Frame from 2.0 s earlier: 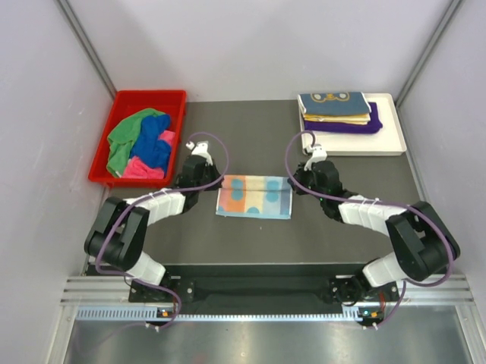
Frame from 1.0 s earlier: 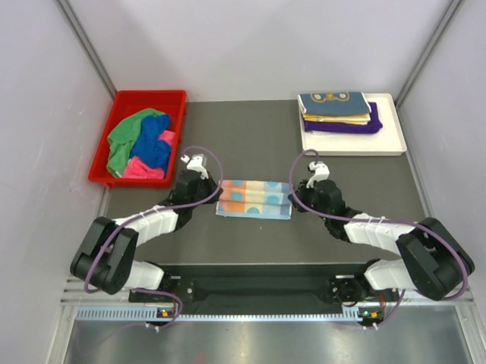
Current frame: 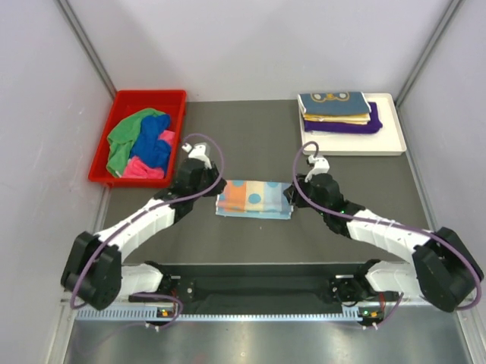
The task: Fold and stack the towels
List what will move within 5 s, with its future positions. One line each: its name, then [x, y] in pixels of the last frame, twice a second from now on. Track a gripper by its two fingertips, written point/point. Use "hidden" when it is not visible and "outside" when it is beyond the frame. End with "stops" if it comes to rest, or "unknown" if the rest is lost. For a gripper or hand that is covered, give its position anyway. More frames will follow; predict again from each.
striped polka-dot towel: [254, 200] [254, 201] [254, 201] [254, 202] [257, 202] [259, 202] [267, 177] [276, 142] [281, 124] [286, 111] [293, 98]
robot's left gripper: [221, 184]/[225, 183] [224, 205]/[225, 205] [221, 203]/[223, 203] [250, 194]/[252, 194] [262, 212]/[263, 212] [260, 208]/[261, 208] [247, 175]/[249, 175] [224, 176]/[227, 176] [211, 177]/[214, 177] stops
robot's right gripper: [285, 192]/[292, 191] [279, 214]/[284, 214] [284, 213]/[294, 213] [288, 205]/[303, 207] [277, 201]/[289, 202] [285, 203]/[285, 203] [287, 163]/[287, 163] [290, 114]/[290, 114] [294, 99]/[294, 98] [295, 90]/[296, 90] [303, 74]/[303, 74]

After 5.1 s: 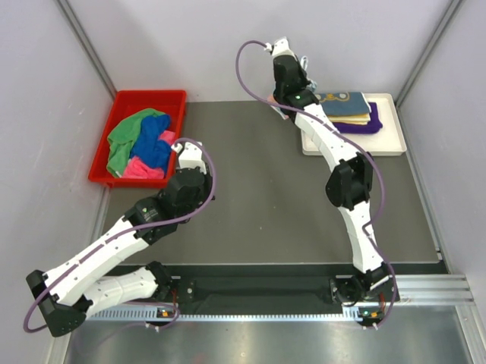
striped polka-dot towel: [294, 96] [300, 93] [305, 89] [317, 88] [332, 96] [336, 101] stops
robot's left gripper: [208, 178]/[212, 178] [211, 179]/[215, 179] [215, 181]/[218, 181] [219, 183]/[222, 183] [223, 185]/[226, 185] [225, 186]/[228, 187] [226, 184]/[230, 184] [210, 158]/[221, 157] [149, 153]/[163, 144] [150, 157]/[159, 151] [154, 151]/[154, 151]
robot's right gripper: [303, 73]/[303, 73] [308, 71]/[308, 71] [320, 63]/[320, 63] [339, 69]/[340, 69] [352, 107]/[352, 107] [355, 108]/[372, 112] [367, 98]/[386, 105] [330, 112]/[348, 119] [286, 145]/[304, 147] [279, 152]/[296, 152] [280, 152]/[295, 152]

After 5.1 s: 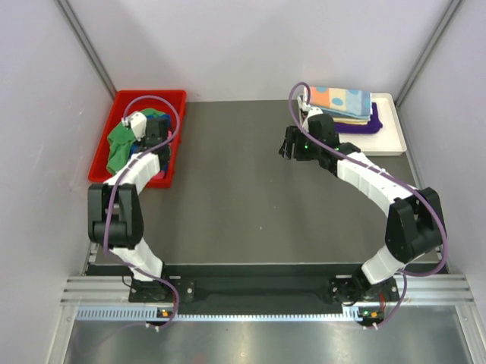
blue towel: [152, 143] [163, 141] [201, 148] [259, 198] [267, 223] [267, 225] [267, 225] [267, 225] [267, 224] [268, 222] [272, 223]
robot's left gripper: [152, 150]/[152, 150] [166, 132]/[166, 132] [230, 135]/[230, 135] [287, 222]/[287, 222] [245, 237]/[254, 237] [199, 207]/[212, 202] [202, 203]/[215, 200] [203, 205]/[215, 202] [203, 207]/[215, 204] [212, 200]/[224, 196] [226, 173]/[237, 169]
robot's right gripper: [280, 152]/[295, 152] [280, 152]/[295, 152] [284, 145]/[300, 146] [292, 165]/[308, 165] [268, 172]/[283, 168] [227, 173]/[239, 167] [229, 183]/[238, 178] [232, 179]/[237, 176] [237, 175]/[238, 174] [272, 158]/[272, 158] [300, 158]/[300, 158]

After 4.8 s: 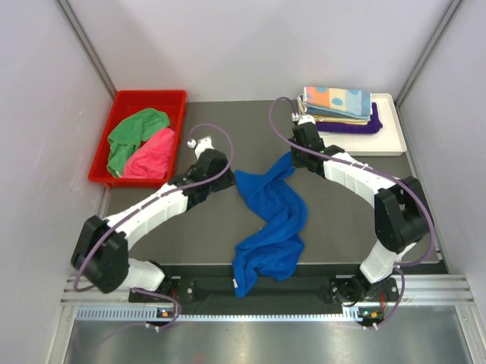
blue towel: [272, 224] [273, 223] [273, 223] [273, 223] [273, 223] [270, 206] [268, 188] [265, 180] [262, 175] [259, 166] [258, 159]
robot's left gripper: [222, 181]/[233, 177] [234, 162]/[246, 160] [232, 173]/[244, 173] [234, 172]/[245, 172] [242, 171]/[245, 171] [234, 159]/[234, 159] [197, 110]/[197, 110] [187, 113]/[187, 113] [183, 93]/[183, 93] [178, 73]/[178, 73] [189, 62]/[189, 62]
robot's right gripper: [296, 159]/[296, 159] [304, 160]/[304, 160] [306, 161]/[306, 161] [306, 163]/[306, 163] [307, 163]/[307, 163] [308, 154]/[308, 154] [327, 113]/[327, 113] [352, 108]/[352, 108] [330, 100]/[330, 100] [338, 76]/[338, 76] [323, 68]/[323, 68]

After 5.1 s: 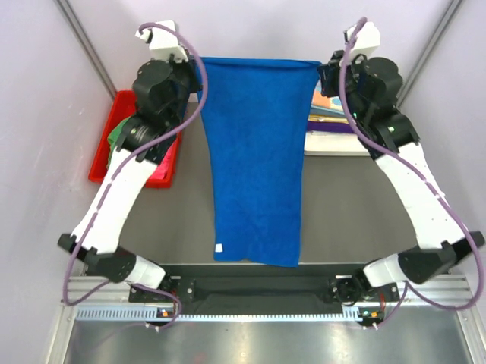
blue towel: [257, 157] [258, 159] [260, 158] [262, 156] [262, 171] [261, 181] [260, 191] [260, 199] stops
robot's left gripper: [191, 60]/[191, 60] [205, 68]/[205, 68] [210, 64]/[210, 64] [214, 70]/[214, 70] [216, 101]/[216, 101] [212, 119]/[212, 119] [208, 138]/[208, 138] [213, 179]/[213, 179] [215, 191]/[215, 191] [211, 200]/[211, 200] [213, 215]/[213, 215]
robot's right gripper: [320, 66]/[320, 66] [307, 70]/[307, 70] [307, 65]/[307, 65] [307, 73]/[307, 73] [311, 109]/[311, 109] [313, 128]/[313, 128] [311, 152]/[311, 152] [307, 191]/[307, 191] [304, 204]/[304, 204] [303, 206]/[303, 206] [301, 221]/[301, 221]

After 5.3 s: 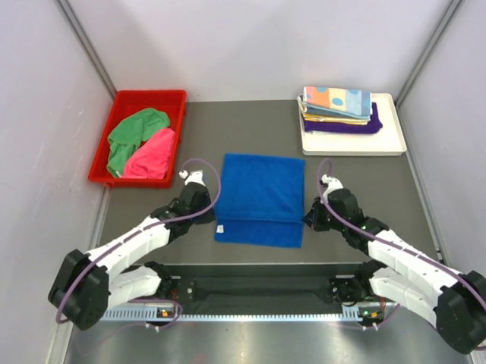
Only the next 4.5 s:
robot's left gripper: [213, 213]/[213, 213] [214, 214]/[214, 214] [212, 228]/[218, 227] [213, 219]/[219, 218] [221, 220]/[226, 220] [219, 228]/[224, 228] [219, 233]/[224, 233] [219, 238]/[223, 237] stops
robot's right gripper: [303, 219]/[303, 219] [305, 219]/[305, 219] [303, 228]/[306, 228] [302, 226]/[311, 226] [290, 226]/[298, 225] [295, 227]/[297, 227] [299, 229]/[299, 229] [299, 234]/[300, 234] [294, 232]/[297, 232] [292, 229]/[296, 229]

